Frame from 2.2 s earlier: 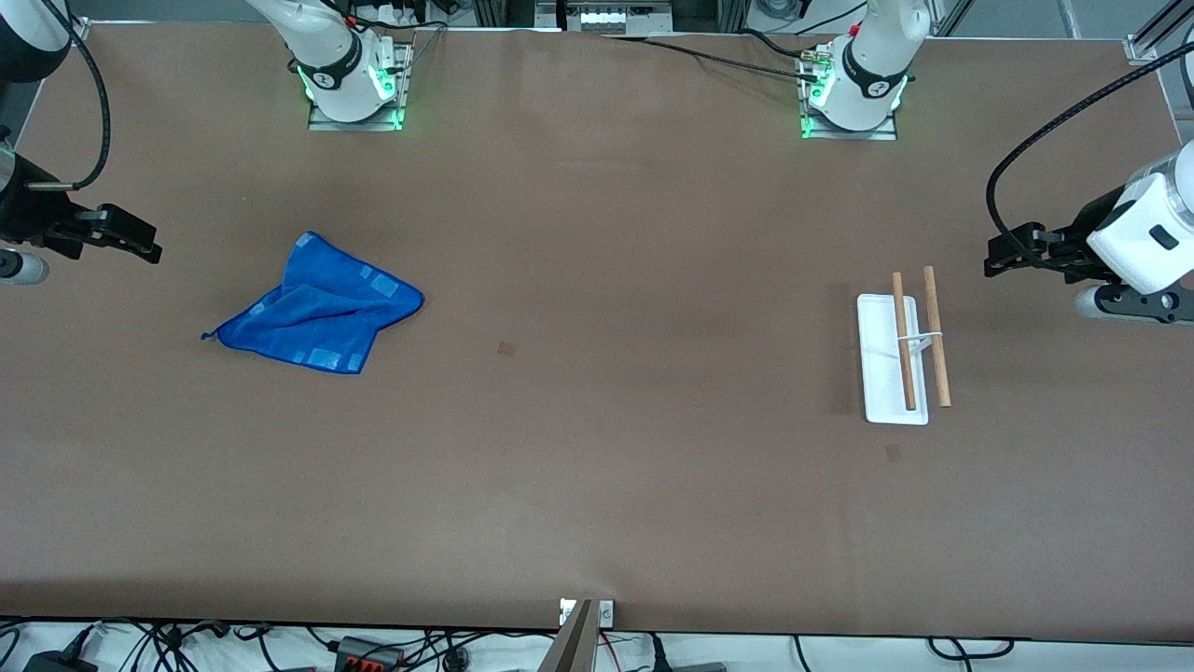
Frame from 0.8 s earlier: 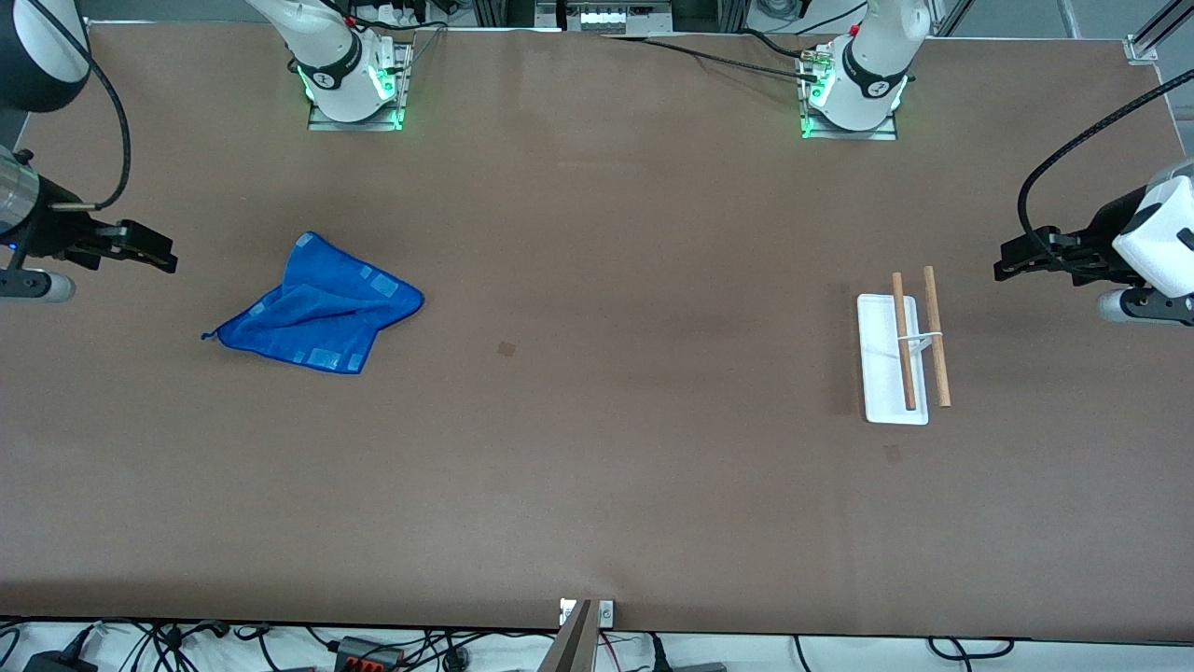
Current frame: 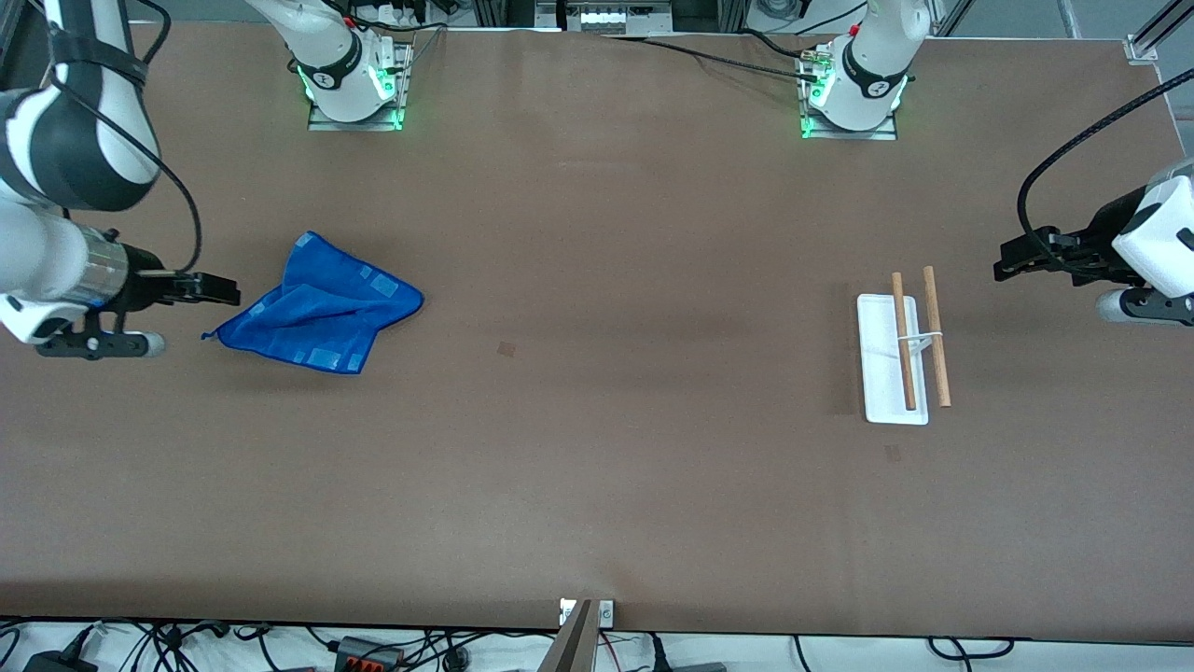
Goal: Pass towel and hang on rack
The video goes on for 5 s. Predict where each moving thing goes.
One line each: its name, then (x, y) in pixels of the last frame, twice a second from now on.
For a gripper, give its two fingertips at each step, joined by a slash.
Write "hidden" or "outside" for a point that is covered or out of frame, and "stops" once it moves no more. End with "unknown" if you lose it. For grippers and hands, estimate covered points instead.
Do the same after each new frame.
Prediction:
blue towel: (321, 312) (321, 312) (321, 312) (321, 312) (321, 312) (321, 312) (321, 312) (333, 313) (364, 336) (455, 358) (595, 344)
robot's left gripper: (998, 274)/(1069, 279) (998, 274)/(1069, 279) (997, 274)/(1068, 279) (996, 274)/(1068, 279) (997, 274)/(1068, 279) (998, 274)/(1069, 279) (997, 274)/(1068, 279) (986, 282)/(1055, 288) (987, 282)/(1055, 288) (978, 281)/(1047, 287) (935, 284)/(994, 293)
robot's right gripper: (175, 298)/(236, 299) (220, 305)/(278, 295) (249, 328)/(291, 294) (284, 340)/(313, 299) (301, 334)/(319, 290) (318, 332)/(335, 288) (331, 317)/(338, 292) (334, 306)/(334, 305) (336, 318)/(336, 317) (436, 327)/(436, 326) (591, 307)/(592, 306)

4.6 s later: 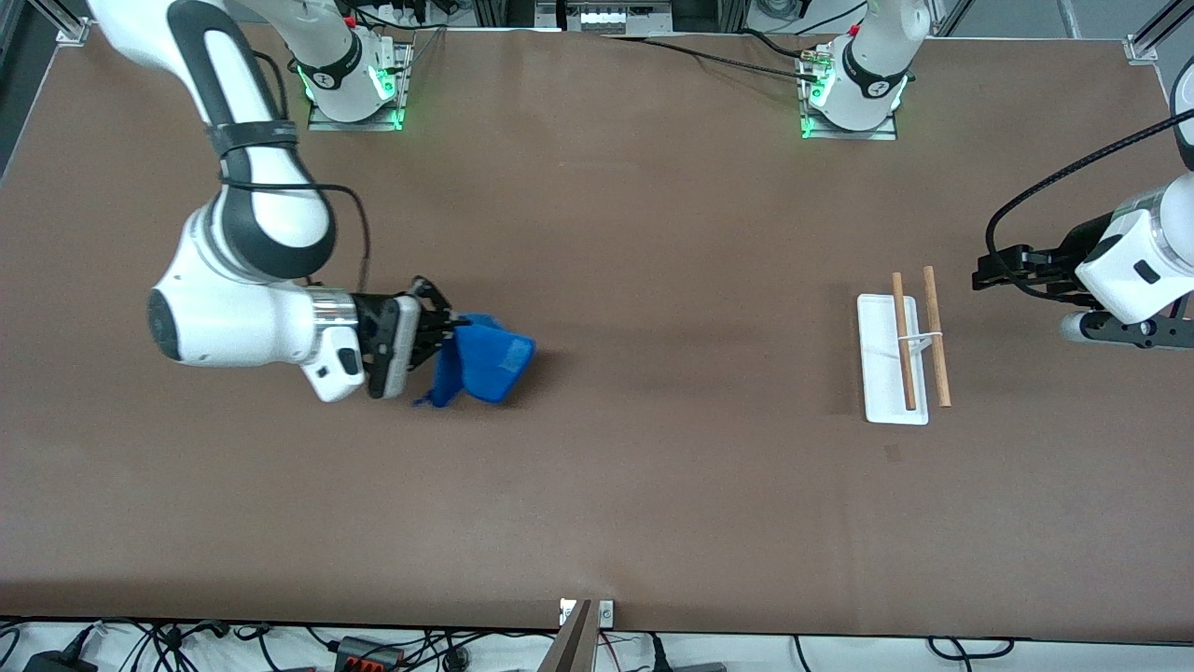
blue towel: (481, 360) (625, 339) (687, 308) (706, 306) (702, 313) (700, 315) (698, 315) (695, 315) (690, 318) (690, 321) (701, 321)
robot's left gripper: (976, 282)/(1044, 288) (916, 296)/(971, 310) (810, 353)/(853, 398) (832, 351)/(847, 411) (807, 329)/(810, 390) (758, 310)/(750, 367) (763, 285)/(752, 344) (729, 287)/(719, 346) (711, 292)/(699, 350) (699, 306)/(693, 336) (702, 321)/(702, 325)
robot's right gripper: (469, 325)/(469, 324) (619, 302)/(620, 301) (708, 271)/(708, 270) (710, 270)/(711, 269) (711, 270)/(711, 269) (710, 272)/(710, 271) stops

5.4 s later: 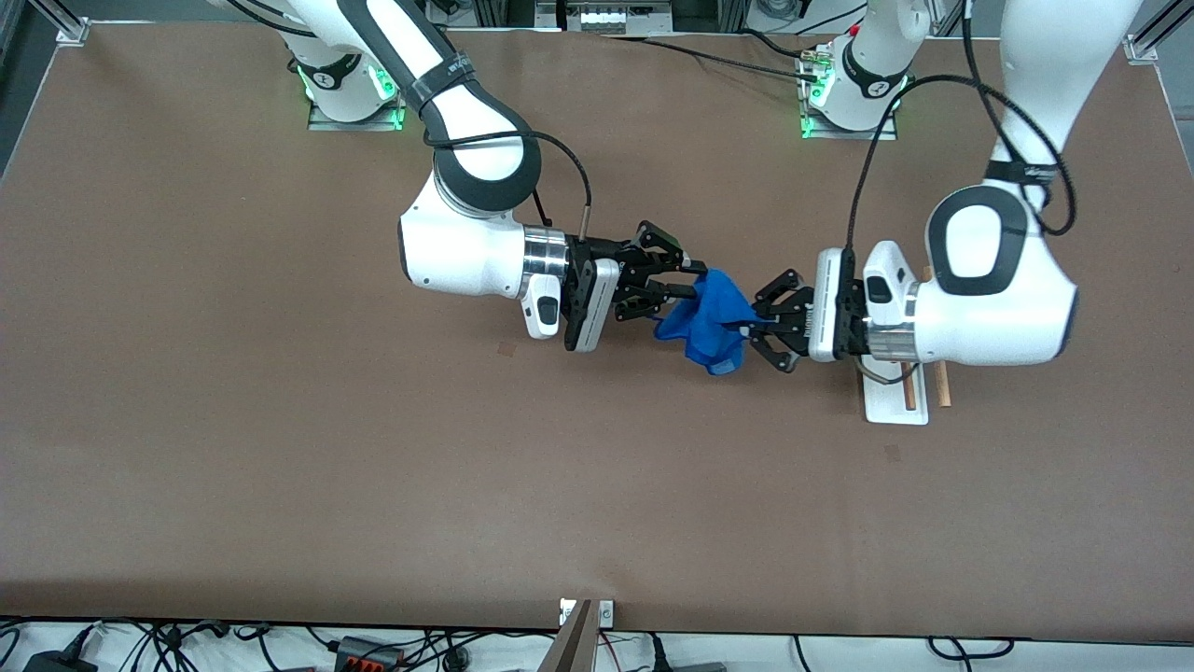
blue towel: (709, 321) (784, 307) (856, 316) (914, 326) (925, 329) (917, 333) (915, 336) (918, 340) (927, 345) (926, 350) (919, 353)
robot's left gripper: (724, 319)/(724, 323) (814, 305)/(815, 309) (891, 307)/(892, 311) (957, 305)/(958, 308) (956, 310)/(958, 313) (949, 317)/(951, 321) (948, 328)/(950, 332) (966, 327)/(968, 331) (972, 324)/(983, 347) (973, 315)/(996, 364) (986, 315)/(1009, 366)
robot's right gripper: (696, 291)/(705, 271) (652, 308)/(683, 259) (556, 312)/(595, 276) (432, 320)/(479, 298) (357, 323)/(411, 316) (280, 338)/(340, 336) (254, 343)/(315, 344) (188, 350)/(254, 349) (110, 338)/(180, 339) (88, 315)/(161, 317) (101, 314)/(174, 315)

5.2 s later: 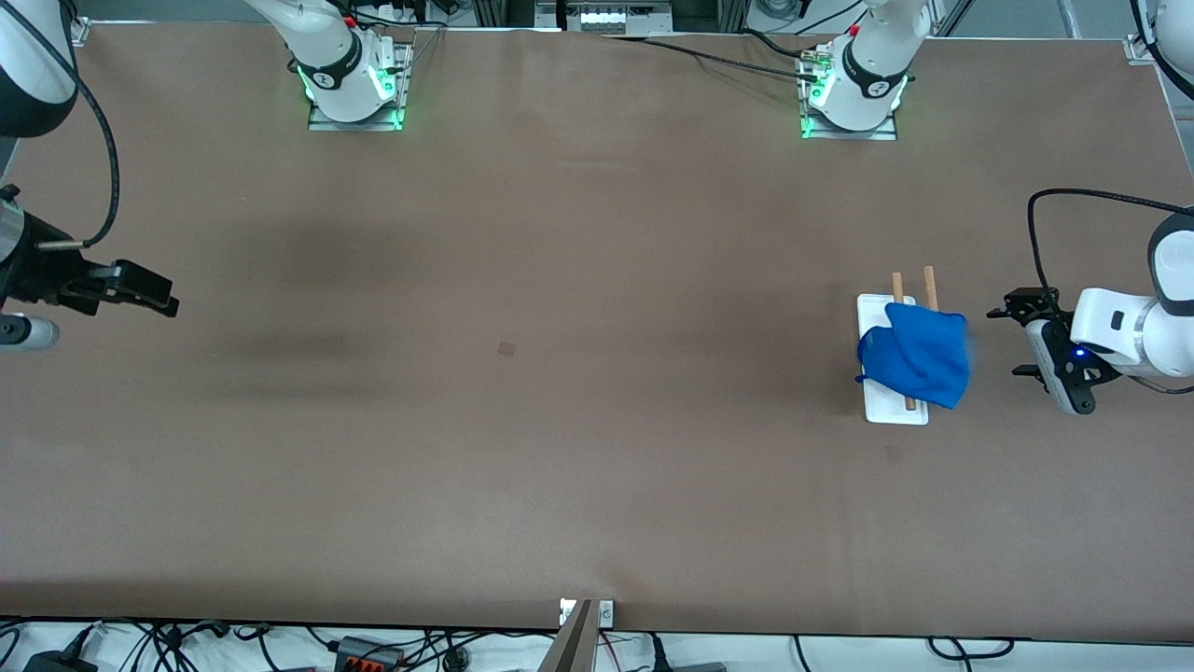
robot's left gripper: (992, 316)/(1015, 368) (1000, 321)/(1025, 376) (1005, 327)/(1045, 373) (984, 300)/(1037, 323) (974, 261)/(1037, 273) (971, 259)/(1036, 266) (971, 270)/(1039, 266) (971, 267)/(1038, 262) (967, 269)/(1034, 265) (976, 274)/(1042, 267) (984, 271)/(1052, 263)
robot's right gripper: (99, 307)/(173, 308) (113, 276)/(184, 278) (111, 262)/(182, 264) (109, 258)/(179, 260) (102, 249)/(172, 251) (86, 249)/(159, 251) (82, 249)/(155, 252) (81, 249)/(154, 252) (83, 243)/(155, 246) stops

